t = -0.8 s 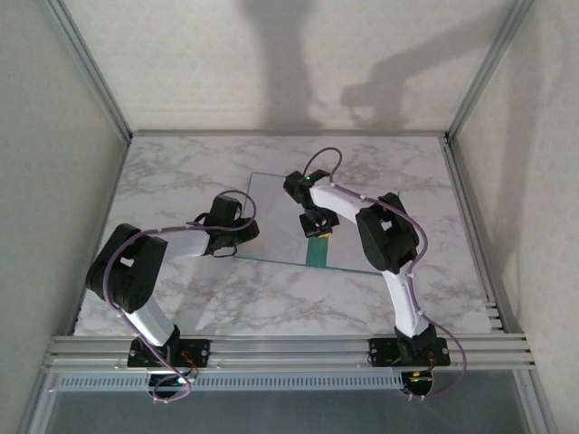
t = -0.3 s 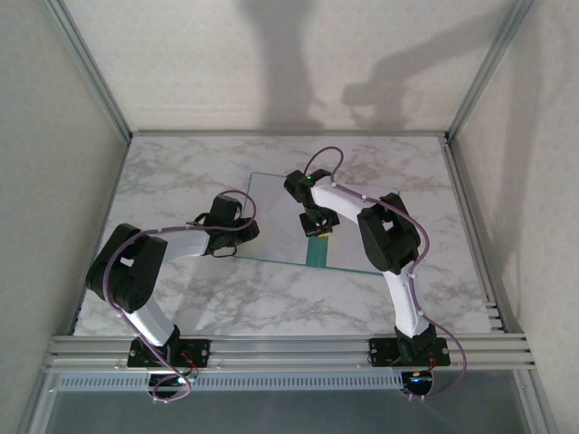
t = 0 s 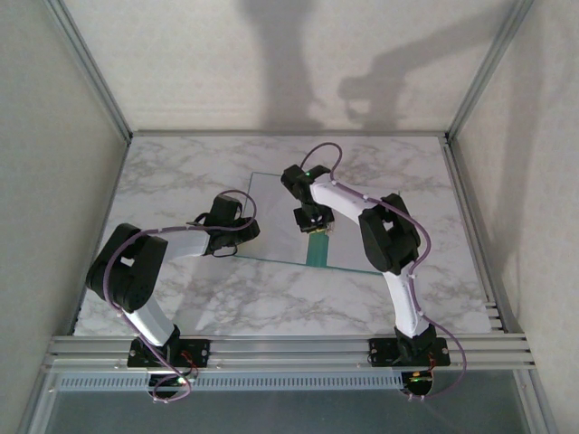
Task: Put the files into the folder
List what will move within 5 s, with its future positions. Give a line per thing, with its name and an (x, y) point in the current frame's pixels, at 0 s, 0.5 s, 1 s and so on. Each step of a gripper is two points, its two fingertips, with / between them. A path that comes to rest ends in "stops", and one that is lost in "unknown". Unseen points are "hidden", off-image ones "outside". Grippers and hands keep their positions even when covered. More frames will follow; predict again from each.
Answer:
green folder: (319, 224) (319, 224) (319, 224) (319, 224) (319, 224) (322, 224) (310, 215) (282, 199) stops
white paper sheets: (363, 229) (363, 229) (363, 229) (363, 229) (363, 229) (365, 229) (352, 228) (305, 211) (296, 203) (291, 201) hidden
robot's left gripper: (244, 234)/(255, 229) (238, 237)/(254, 230) (225, 247)/(241, 240) (227, 254)/(238, 249) (232, 256)/(240, 251) (235, 250)/(239, 248) (228, 231)/(229, 231) (214, 188)/(214, 188) (259, 192)/(260, 192) (296, 209)/(302, 210) (324, 205)/(350, 210)
robot's right gripper: (315, 230)/(318, 230) (319, 213)/(326, 212) (341, 232)/(349, 233) (341, 231)/(349, 233) (342, 230)/(350, 232) (341, 231)/(350, 233) (341, 218)/(349, 221) (347, 201)/(356, 204) (356, 200)/(366, 203) (363, 200)/(373, 205) (368, 201)/(381, 207)

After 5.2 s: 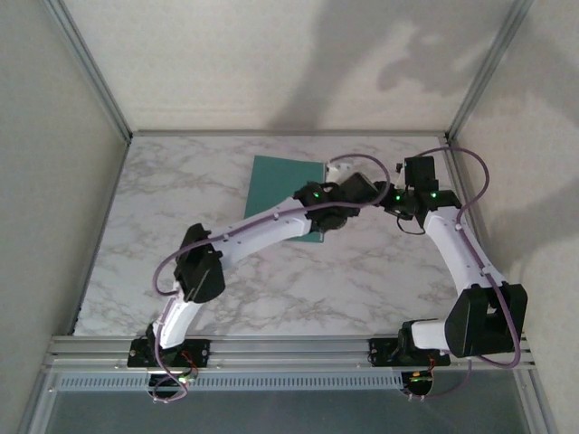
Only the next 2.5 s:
robot's left gripper: (318, 189)/(349, 193) (210, 172)/(243, 161) (134, 227)/(162, 209) (138, 217)/(167, 202) (148, 213)/(179, 202) (150, 211)/(181, 201)
robot's right gripper: (371, 196)/(389, 204) (382, 191)/(412, 203) (387, 210)/(417, 218) (381, 205)/(411, 209) (381, 203)/(412, 207) (375, 210)/(405, 211)

